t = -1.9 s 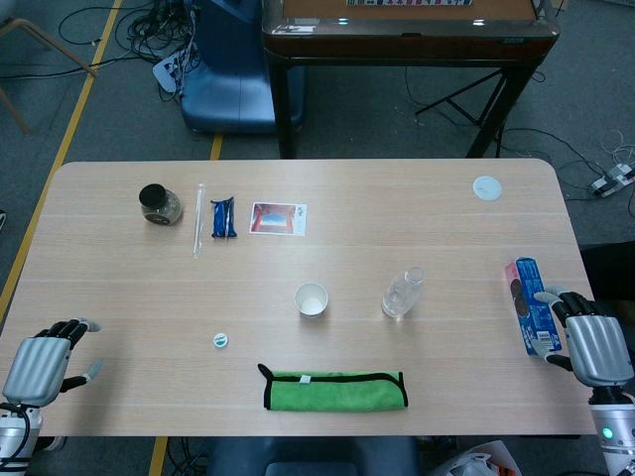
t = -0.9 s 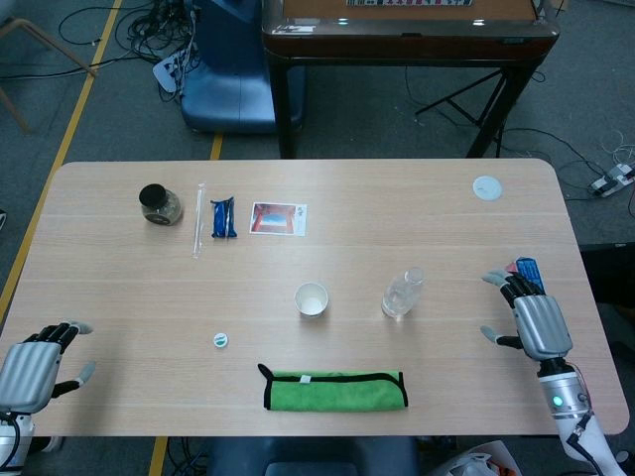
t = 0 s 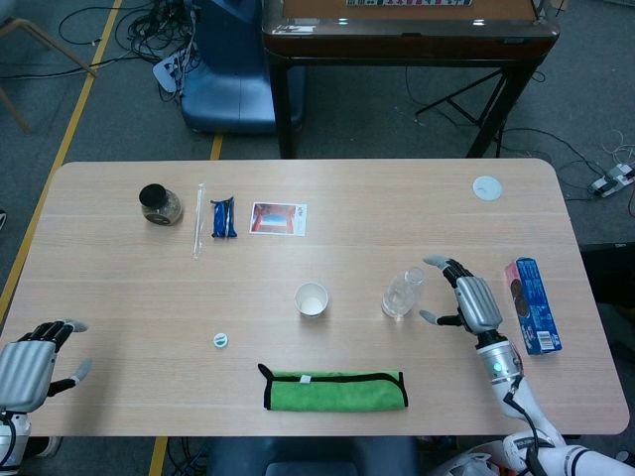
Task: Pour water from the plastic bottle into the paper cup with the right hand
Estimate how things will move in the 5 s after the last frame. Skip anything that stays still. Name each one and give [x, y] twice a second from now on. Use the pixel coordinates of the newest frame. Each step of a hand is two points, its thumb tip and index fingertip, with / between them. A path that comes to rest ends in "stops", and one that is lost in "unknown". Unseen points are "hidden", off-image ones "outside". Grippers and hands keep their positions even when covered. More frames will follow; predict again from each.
clear plastic bottle: [402, 294] [400, 294] [394, 295] [388, 297] [385, 297] [385, 295] [387, 292] [393, 287] [393, 280] [384, 275] [381, 275]
right robot hand: [420, 311]/[424, 260] [403, 309]/[405, 259] [390, 313]/[388, 263] [382, 317]/[378, 268] [378, 318]/[373, 274] [377, 315]/[374, 280] [379, 310]/[377, 276] [388, 304]/[382, 269] [397, 298]/[385, 264] [393, 293]/[378, 260] [393, 291]/[377, 259]

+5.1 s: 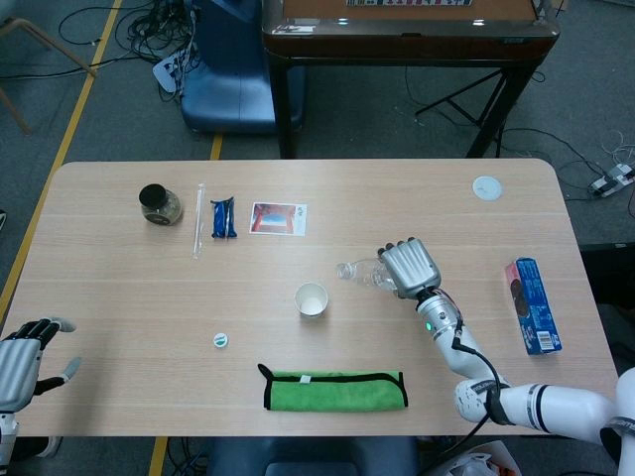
right robot hand: [394, 291]/[377, 259] [389, 287]/[373, 258] [386, 284]/[369, 257] [384, 284]/[366, 258] [382, 284]/[365, 258] [380, 285]/[362, 260] [379, 285]/[361, 259] [377, 285]/[360, 258] stops

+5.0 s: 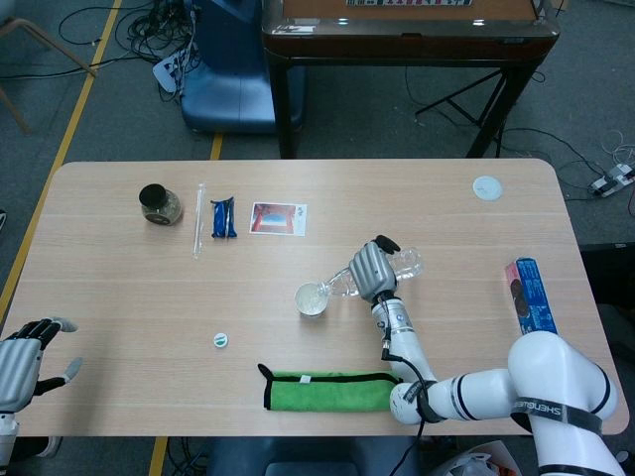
clear plastic bottle: [373, 275] [374, 277] [368, 280] [371, 281] [385, 282] stops
left robot hand: [81, 357]/[77, 328] [82, 358]/[78, 329] [84, 359]/[80, 330] [86, 360]/[83, 331] [88, 361]/[84, 332] [89, 362]/[85, 333] [89, 362]/[85, 333] [89, 362]/[85, 333] [90, 363]/[87, 333] [94, 365]/[92, 335] [104, 366]/[104, 337]
right robot hand: [373, 286]/[355, 260] [378, 289]/[358, 261] [381, 294]/[361, 262] [376, 297]/[362, 263] [381, 299]/[375, 264] [382, 299]/[379, 265] [379, 297]/[378, 266] [381, 301]/[379, 269] [387, 303]/[383, 257] [412, 300]/[407, 252] [473, 320]/[468, 269]

